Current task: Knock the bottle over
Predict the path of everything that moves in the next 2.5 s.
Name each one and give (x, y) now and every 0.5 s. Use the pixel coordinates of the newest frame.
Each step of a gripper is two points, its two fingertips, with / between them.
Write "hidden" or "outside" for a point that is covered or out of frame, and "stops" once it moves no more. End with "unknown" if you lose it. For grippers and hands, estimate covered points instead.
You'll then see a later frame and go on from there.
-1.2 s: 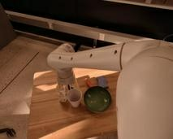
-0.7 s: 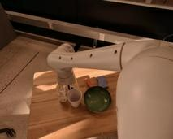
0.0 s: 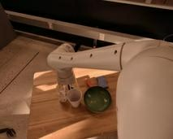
clear plastic bottle: (63, 94) (63, 94) (63, 94) (63, 94) (63, 93) (64, 90)
robot's right gripper: (60, 92)/(77, 90) (60, 92)/(77, 90) (60, 91)/(77, 90) (58, 96)/(75, 93) (61, 95)/(77, 91) (61, 90)/(76, 86)

